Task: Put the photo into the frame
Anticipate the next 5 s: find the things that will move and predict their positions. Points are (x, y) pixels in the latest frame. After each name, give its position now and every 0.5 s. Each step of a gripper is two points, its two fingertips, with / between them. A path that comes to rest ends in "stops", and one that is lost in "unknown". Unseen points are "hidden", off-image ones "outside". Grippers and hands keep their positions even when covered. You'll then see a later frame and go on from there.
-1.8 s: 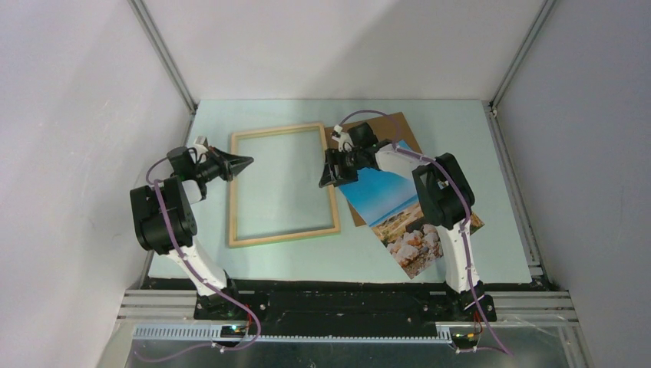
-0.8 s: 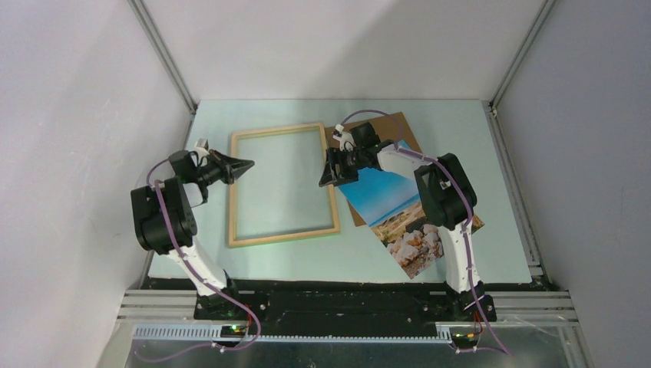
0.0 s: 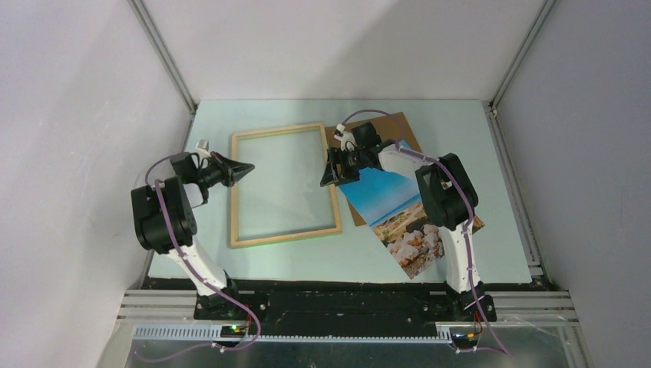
robot's left gripper: (254, 165)/(254, 165) (254, 167)/(254, 167) (255, 170)/(255, 170) (256, 173)/(256, 173) (257, 175)/(257, 174) stops
robot's right gripper: (321, 185)/(334, 184) (321, 184)/(334, 184) (323, 184)/(336, 183) (324, 185)/(337, 185) (325, 187)/(337, 185) (325, 187)/(337, 185) (325, 187)/(338, 185) (324, 176)/(338, 171) (309, 161)/(322, 153) (301, 180)/(312, 169) (295, 186)/(307, 176)

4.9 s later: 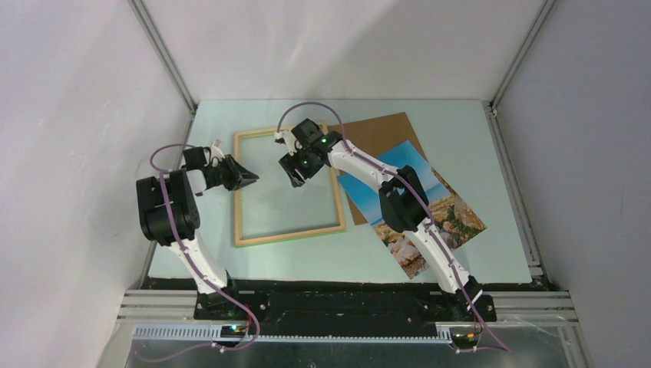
robot's left gripper: (256, 179)/(258, 177) (256, 181)/(260, 177) (253, 185)/(261, 177) (248, 186)/(260, 176) (240, 182)/(254, 172) (232, 177)/(248, 168) (230, 180)/(246, 171) (232, 184)/(249, 175) (234, 187)/(251, 178) stops
robot's right gripper: (295, 185)/(306, 174) (297, 189)/(309, 178) (299, 189)/(311, 178) (300, 187)/(312, 177) (300, 188)/(312, 178) (300, 188)/(312, 178) (303, 179)/(319, 168) (321, 177)/(338, 167) (327, 180)/(342, 173) (331, 182)/(343, 176) (333, 183)/(344, 175)

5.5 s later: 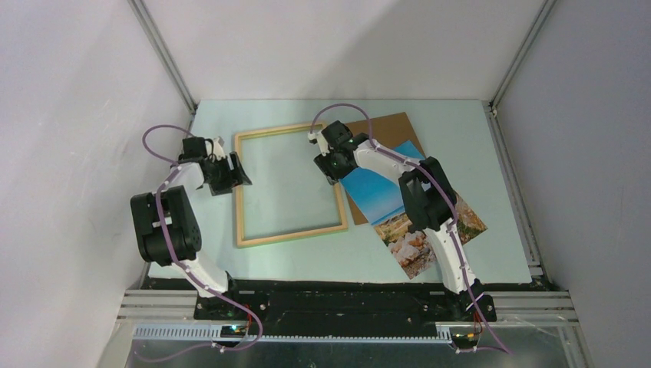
light wooden picture frame: (287, 183) (288, 184) (289, 184) (291, 183) (293, 180) (298, 182) (297, 185) (297, 186) (298, 184) (299, 179) (299, 177)
robot's left gripper: (233, 190)/(251, 183) (235, 192)/(252, 185) (236, 191)/(251, 185) (235, 190)/(252, 184) (236, 186)/(254, 179) (239, 185)/(254, 179) (246, 187)/(255, 184) (248, 188)/(252, 186) (248, 186)/(252, 185) (249, 173)/(252, 172) (249, 171)/(252, 170)
robot's right gripper: (331, 183)/(341, 175) (333, 181)/(338, 178) (337, 178)/(341, 176) (339, 175)/(343, 174) (339, 164)/(342, 163) (345, 168)/(348, 167) (345, 174)/(348, 174) (345, 177)/(347, 177) (338, 179)/(349, 178) (340, 179)/(350, 178) (348, 177)/(348, 177)

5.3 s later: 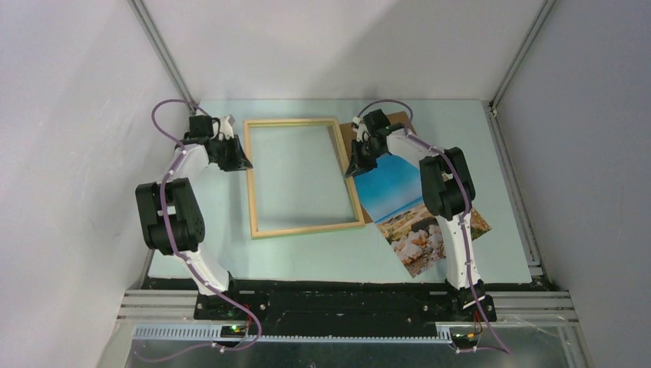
light wooden picture frame: (299, 176) (304, 178) (309, 181) (314, 183) (314, 183) (315, 183) (323, 180) (324, 181) (327, 181) (328, 180) (332, 179)
robot's left gripper: (249, 167)/(252, 166) (254, 168)/(257, 167) (256, 165)/(259, 163) (258, 157)/(258, 157) (248, 165)/(259, 160) (245, 172)/(259, 167) (251, 186)/(267, 177) (271, 179)/(281, 168) (283, 182)/(291, 170) (290, 176)/(294, 164) (293, 172)/(294, 164)
robot's right gripper: (348, 176)/(349, 176) (340, 176)/(356, 172) (311, 213)/(321, 191) (307, 249)/(310, 222) (313, 246)/(315, 223) (315, 239)/(315, 234) (312, 232)/(312, 231) (312, 230)/(312, 230) (312, 229)/(312, 229) (314, 229)/(314, 229) (318, 233)/(318, 232)

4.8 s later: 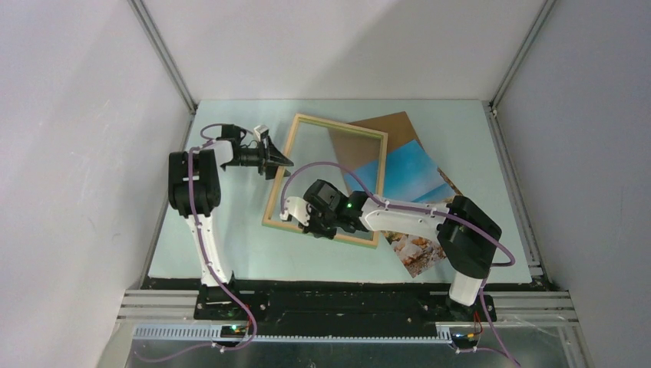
light wooden picture frame: (331, 180) (334, 177) (337, 174) (337, 173) (333, 172) (323, 171) (322, 175) (322, 180) (319, 183) (310, 181) (300, 180)
robot's left gripper: (292, 173)/(294, 164) (296, 172)/(297, 164) (301, 172)/(302, 167) (301, 172)/(301, 169) (297, 174)/(298, 170) (288, 174)/(289, 168) (276, 185)/(279, 177) (271, 193)/(276, 183) (261, 196)/(270, 185) (242, 190)/(255, 182) (232, 192)/(247, 185)
robot's right gripper: (316, 232)/(317, 231) (319, 233)/(319, 233) (319, 232)/(319, 232) (319, 232)/(320, 232) (319, 232)/(319, 232) (317, 229)/(317, 229) (314, 232)/(314, 232) (317, 235)/(317, 235) (317, 237)/(317, 236) (304, 234)/(304, 234) (293, 233)/(293, 233)

